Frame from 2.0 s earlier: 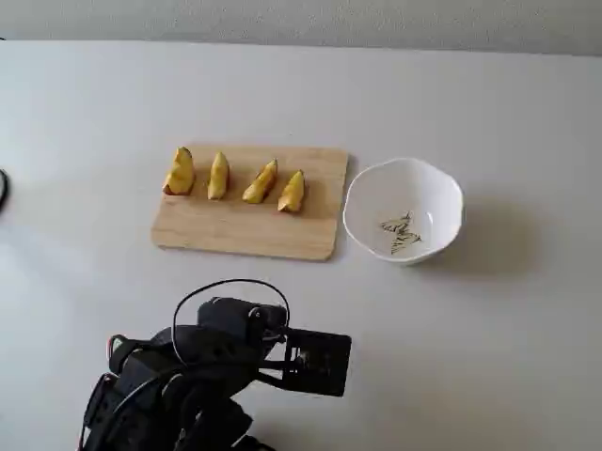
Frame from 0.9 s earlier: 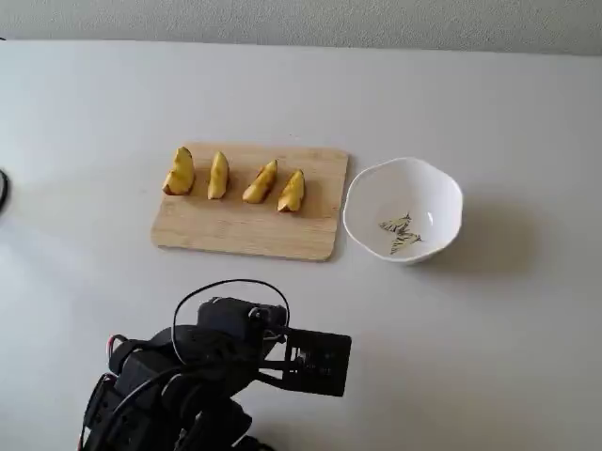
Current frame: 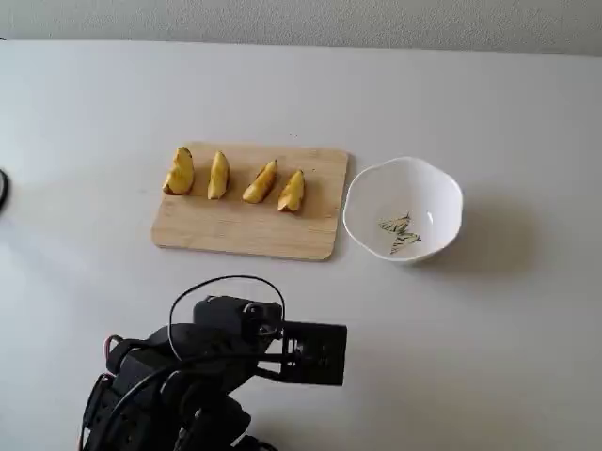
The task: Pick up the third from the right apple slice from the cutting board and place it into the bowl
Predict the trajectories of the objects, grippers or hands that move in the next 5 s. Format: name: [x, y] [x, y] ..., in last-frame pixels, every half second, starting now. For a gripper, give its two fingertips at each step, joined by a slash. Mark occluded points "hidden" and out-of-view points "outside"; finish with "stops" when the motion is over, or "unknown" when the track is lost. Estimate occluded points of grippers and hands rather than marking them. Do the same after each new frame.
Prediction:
apple slice: [218, 176] [218, 176] [218, 176] [218, 176] [218, 176] [218, 176] [219, 173] [260, 108] [374, 119] [407, 156] [416, 193]
gripper: [279, 326]/[279, 326] [230, 256]/[216, 238] [194, 179]/[176, 164] [212, 172]/[192, 156] [228, 184]/[208, 169] [236, 186]/[217, 172] [234, 179]/[228, 173] [255, 110]/[253, 99] [393, 122]/[399, 109] [416, 167]/[424, 157] [413, 196]/[420, 187]

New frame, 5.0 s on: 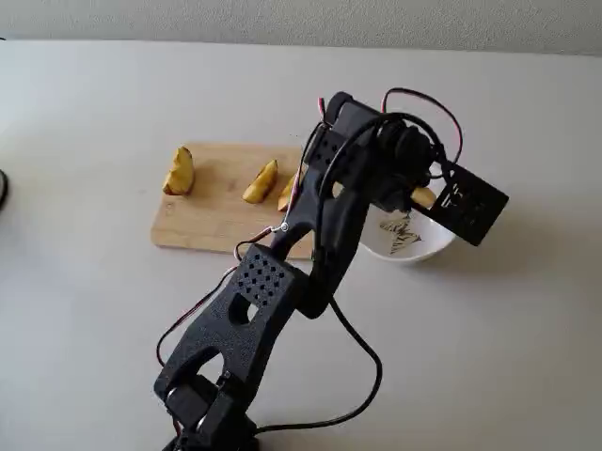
apple slice: [416, 193] [397, 231] stops
gripper: [413, 196]/[420, 187] [410, 196]/[417, 185] [302, 72]/[302, 72] [107, 172]/[107, 171] [226, 267]/[226, 267] [254, 303]/[254, 303] [262, 317]/[262, 317] stops

